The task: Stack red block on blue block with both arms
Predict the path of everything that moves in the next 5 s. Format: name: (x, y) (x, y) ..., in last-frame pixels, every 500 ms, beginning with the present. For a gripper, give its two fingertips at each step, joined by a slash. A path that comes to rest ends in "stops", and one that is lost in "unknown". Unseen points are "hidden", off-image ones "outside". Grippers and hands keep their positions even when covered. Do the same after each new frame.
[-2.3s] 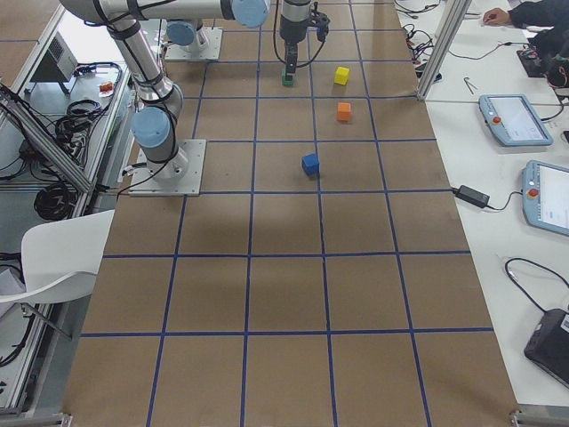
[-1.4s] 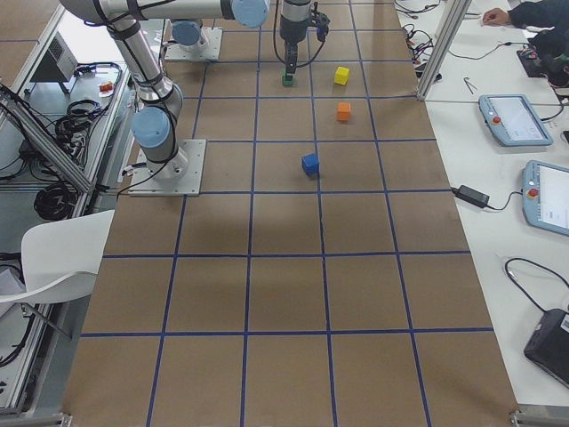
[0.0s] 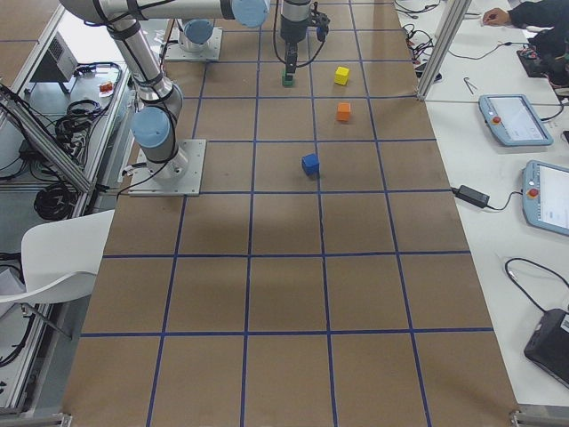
red block: hidden hidden hidden hidden (303, 44) (308, 62) (313, 82) (316, 93) stops
left gripper: (290, 79)/(290, 70) (288, 77)/(288, 69) (288, 78)/(288, 70) (289, 80)/(289, 72) (291, 83)/(291, 74) (292, 85)/(292, 76) (293, 88)/(294, 79) (296, 90)/(297, 81) (301, 91)/(303, 82) (306, 92)/(308, 84) (312, 93)/(312, 85)
right gripper: (290, 48)/(290, 42) (290, 47)/(290, 42) (293, 47)/(293, 42) (297, 47)/(297, 41) (302, 46)/(302, 41) (307, 64)/(307, 58) (311, 83)/(311, 77) (316, 83)/(316, 76) (320, 63)/(320, 56) outside outside

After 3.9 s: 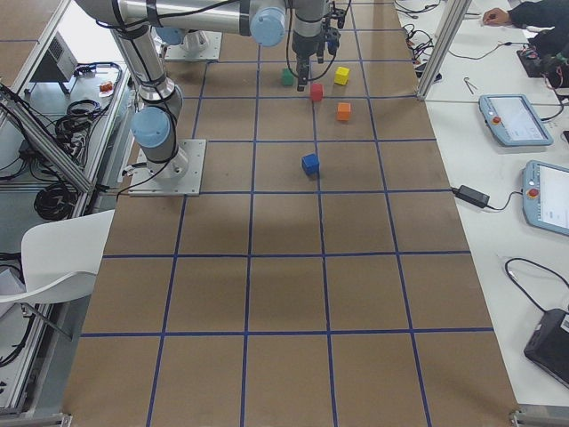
red block: (316, 93) (316, 93) (316, 93) (316, 93) (317, 90) (318, 88) (322, 87) (327, 93) (323, 115) (318, 136) (315, 148)
left gripper: (300, 91)/(302, 82) (306, 92)/(307, 83) (311, 93)/(312, 85) (317, 93)/(317, 86) (318, 92)/(318, 85) (318, 90)/(318, 84) (321, 90)/(322, 83) (326, 96)/(327, 90) (323, 118)/(322, 111) (319, 139)/(317, 132) (317, 152)/(313, 145)

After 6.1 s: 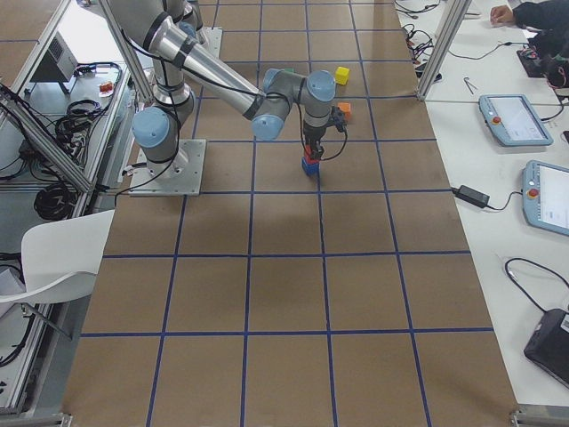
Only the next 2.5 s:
left gripper: (315, 158)/(309, 151) (316, 158)/(308, 147) (306, 139)/(306, 128) (298, 117)/(300, 108) (291, 96)/(292, 87) (287, 83)/(287, 74)

